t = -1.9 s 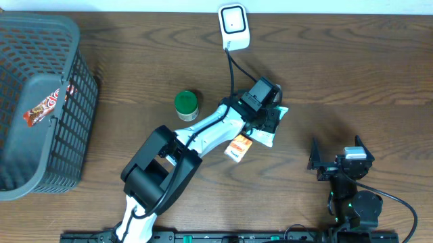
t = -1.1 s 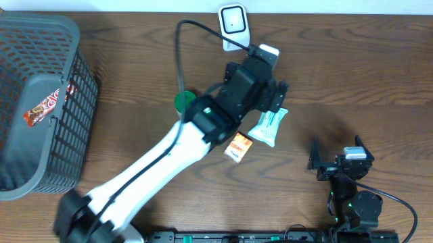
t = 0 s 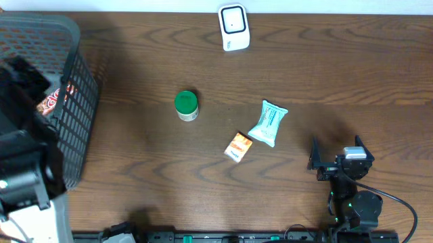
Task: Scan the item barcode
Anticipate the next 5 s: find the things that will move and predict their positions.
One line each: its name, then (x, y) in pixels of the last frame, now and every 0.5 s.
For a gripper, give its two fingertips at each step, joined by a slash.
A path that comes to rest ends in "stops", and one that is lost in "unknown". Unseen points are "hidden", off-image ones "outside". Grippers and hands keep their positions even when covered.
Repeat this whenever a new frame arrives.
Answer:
red candy bar: (49, 105) (50, 105) (50, 104) (50, 103) (52, 100) (53, 99) (48, 96) (42, 82) (126, 87) (197, 97) (210, 115)
robot's left gripper: outside/(9, 63) outside/(17, 85) (19, 126)/(39, 98) (29, 124)/(35, 93) (35, 124)/(39, 94) (38, 117)/(40, 107) (33, 107)/(33, 105) outside (85, 50)/(87, 48) (200, 73)/(201, 73) (217, 97)/(218, 97)

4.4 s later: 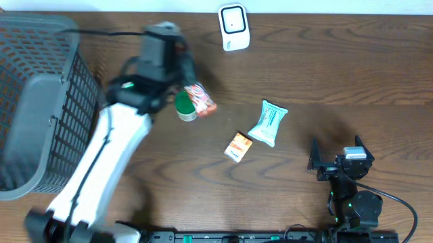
red candy bar: (194, 92) (209, 114) (213, 120) (216, 124) stops
robot's left gripper: (187, 64)/(188, 64) (214, 96)/(215, 97) (221, 106)/(223, 107) (215, 84)/(236, 99) (178, 31)/(218, 47) (97, 18)/(150, 21) (31, 21)/(90, 14) (14, 26)/(73, 16) outside/(22, 50) outside outside
robot's right gripper: (315, 138)/(353, 136) (315, 138)/(353, 136) (315, 138)/(353, 136) (315, 138)/(353, 136) (315, 138)/(353, 136) (315, 138)/(353, 136) (315, 138)/(353, 136) (310, 139)/(347, 136) (304, 140)/(338, 135) (290, 132)/(323, 123) (250, 115)/(282, 102)

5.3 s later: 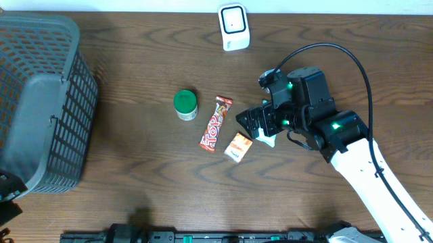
white jar with green lid: (186, 105) (186, 105) (186, 105) (186, 105) (186, 105) (186, 105) (186, 105) (187, 104) (189, 102) (206, 101) (234, 99)
robot's right gripper: (238, 117)/(266, 105) (227, 124)/(255, 113) (209, 103)/(239, 90) (201, 101)/(228, 83) (179, 103)/(203, 82) (176, 112)/(195, 90) (172, 111)/(189, 90) (174, 114)/(191, 93) (179, 108)/(192, 93) (198, 102)/(214, 93) (229, 102)/(249, 98)

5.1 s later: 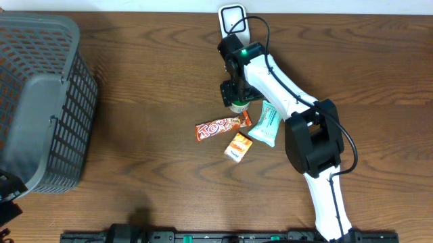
white jar with green lid: (238, 99) (238, 99) (238, 99) (238, 99) (238, 99) (244, 98) (250, 107) (252, 101) (255, 97) (268, 86) (297, 72)
robot's right gripper: (229, 103)/(251, 99) (226, 107)/(256, 103) (223, 101)/(254, 99) (223, 103)/(253, 102) (221, 103)/(250, 102) (234, 100)/(253, 101) (240, 110)/(259, 110) (241, 101)/(262, 101) (243, 103)/(263, 102) (252, 88)/(276, 87) (278, 89)/(306, 87)

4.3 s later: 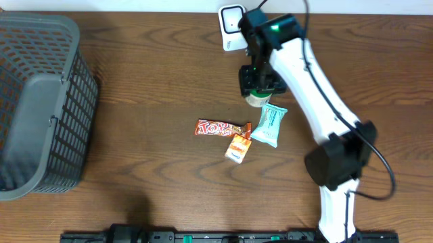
white jar with green lid: (258, 91) (288, 77) (317, 62) (290, 56) (263, 51) (246, 35) (239, 25) (237, 23) (238, 20) (241, 17) (244, 16)
robot's right gripper: (247, 93)/(269, 92) (270, 90)/(296, 88) (298, 66)/(329, 65) (264, 48)/(291, 46) (249, 51)/(272, 48) (239, 33)/(261, 28) (232, 28)/(253, 23) (227, 27)/(247, 21) (234, 20)/(253, 15) (230, 21)/(249, 15) (236, 23)/(257, 14)

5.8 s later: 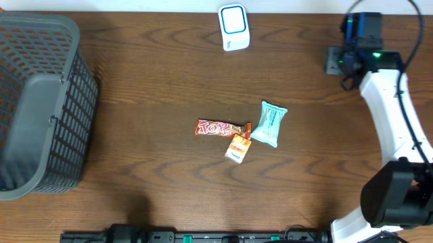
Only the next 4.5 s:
white jar with green lid: hidden hidden (375, 95) (404, 103) (410, 110) (416, 118) (420, 123) stops
robot's right gripper: (333, 59)/(357, 61) (363, 77)/(385, 83) (364, 90)/(384, 96) (394, 97)/(414, 106) (423, 112)/outside (417, 114)/(432, 130) (416, 107)/outside outside (303, 92)/(327, 107) (248, 112)/(276, 115)

